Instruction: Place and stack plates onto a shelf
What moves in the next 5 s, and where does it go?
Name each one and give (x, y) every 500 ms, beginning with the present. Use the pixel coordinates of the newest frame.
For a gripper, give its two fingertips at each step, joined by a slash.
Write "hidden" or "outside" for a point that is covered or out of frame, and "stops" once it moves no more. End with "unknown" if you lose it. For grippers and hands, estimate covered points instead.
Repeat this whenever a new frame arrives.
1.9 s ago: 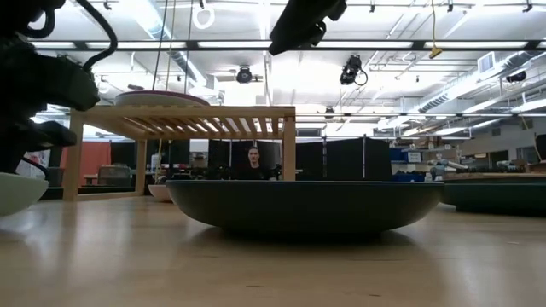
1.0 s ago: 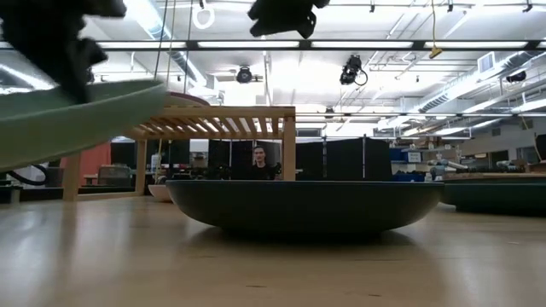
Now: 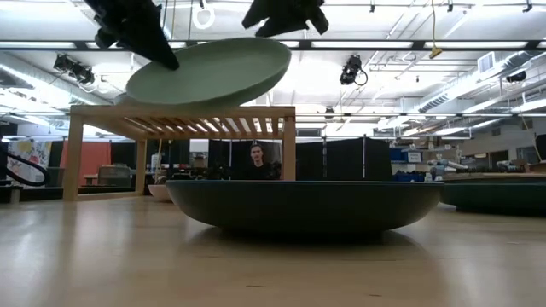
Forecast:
light green plate: (209, 75) (219, 67) (225, 61) (226, 61) (237, 69) (255, 74) (262, 80) (263, 88) (259, 95) (251, 102) (250, 103)
robot's left gripper: (176, 66)/(176, 66) (183, 59)/(183, 59) (185, 57)/(185, 56) (184, 57)/(186, 56) (180, 63)/(184, 59) (176, 65)/(180, 60) (157, 68)/(158, 60) stops
robot's right gripper: (246, 28)/(257, 38) (249, 37)/(258, 44) (255, 45)/(255, 45) (254, 44)/(254, 44) (264, 55)/(264, 55) (266, 65)/(266, 65) (286, 38)/(286, 39) (295, 77)/(295, 77) (285, 101)/(285, 102) (278, 107)/(279, 107) (277, 106)/(279, 107)

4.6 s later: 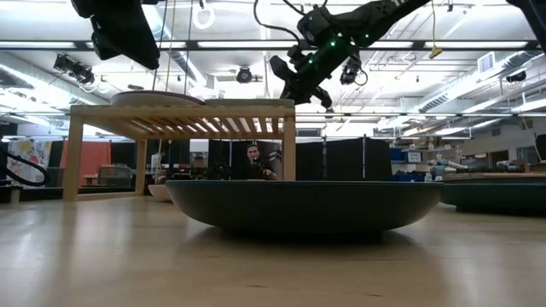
robot's right gripper: (278, 106)/(279, 107) (277, 106)/(280, 107) (277, 105)/(285, 110) (276, 104)/(286, 110) (281, 42)/(286, 54) outside/(308, 5) outside outside outside outside outside

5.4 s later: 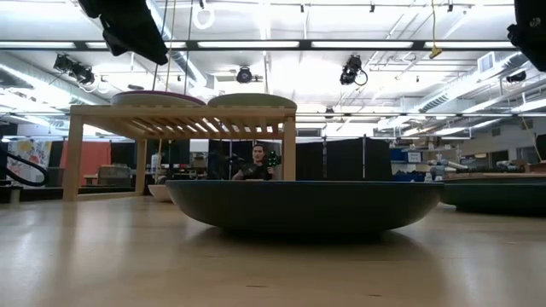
black plate: hidden hidden hidden hidden hidden hidden (484, 65) (369, 26) (306, 24) (278, 47) (261, 57)
robot's right gripper: outside outside outside outside outside outside outside outside outside (297, 36)/(297, 36) (281, 55)/(281, 55)

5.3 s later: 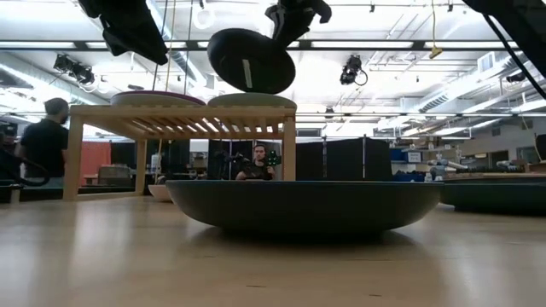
black plate: (252, 61) (253, 78) (253, 80) (250, 78) (247, 76) (246, 75) (251, 77) (255, 83) (252, 87) (251, 94) (250, 100)
robot's right gripper: (272, 54)/(271, 54) (272, 73)/(272, 73) (273, 76)/(272, 76) (273, 76)/(272, 76) (271, 75)/(270, 75) (258, 68)/(258, 68) (267, 73)/(267, 73) (272, 76)/(271, 75) (273, 76)/(270, 75) (273, 76)/(271, 73) (276, 74)/(274, 72)

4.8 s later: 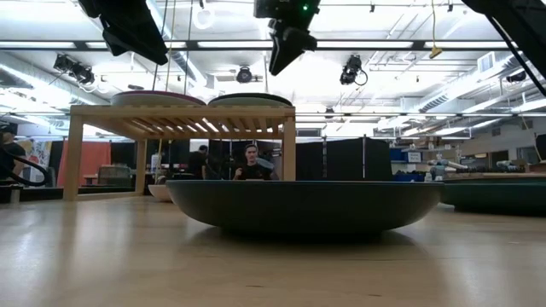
dark green labelled plate: (510, 191) (510, 191) (510, 191) (510, 191) (510, 191) (510, 191) (510, 191) (510, 185) (510, 177) (507, 172) (498, 171)
dark green plate: (510, 198) (510, 198) (510, 198) (510, 198) (510, 198) (510, 198) (510, 198) (509, 192) (508, 186) (503, 181) (495, 181)
robot's left gripper: (165, 62)/(164, 54) (165, 61)/(164, 54) (166, 61)/(165, 53) (166, 61)/(166, 53) (166, 61)/(166, 53) (166, 61)/(166, 53) (166, 61)/(166, 53) (166, 61)/(166, 53) (166, 61)/(166, 53) (171, 60)/(172, 53) (175, 56)/(176, 48)
robot's right gripper: (273, 75)/(271, 72) (300, 61)/(298, 60) (351, 3)/(349, 11) (462, 49)/(455, 55) outside outside outside outside outside outside outside

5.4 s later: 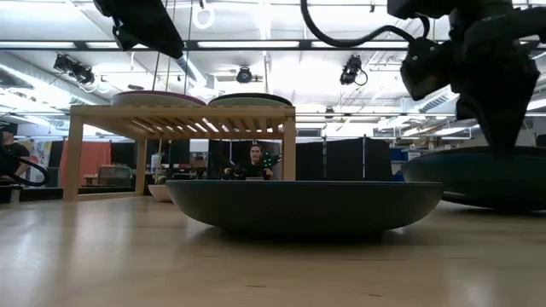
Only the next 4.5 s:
dark green labelled plate: (491, 171) (487, 159) (437, 144) (384, 115) (353, 82) (328, 57) (326, 63) (331, 70) (339, 76) (321, 57)
dark green plate: (488, 181) (494, 198) (470, 199) (445, 198) stops
robot's left gripper: (180, 55)/(180, 48) (203, 40)/(202, 34) (210, 49)/(210, 43) (220, 34)/(219, 28) (227, 22)/(226, 15) outside outside outside outside (280, 1)/outside
robot's right gripper: (507, 157)/(507, 157) (470, 138)/(470, 138) (408, 96)/(408, 96) (374, 47)/(374, 48) outside outside (393, 29)/(392, 29) (408, 41)/(407, 41) (423, 57)/(422, 57) (409, 45)/(408, 45)

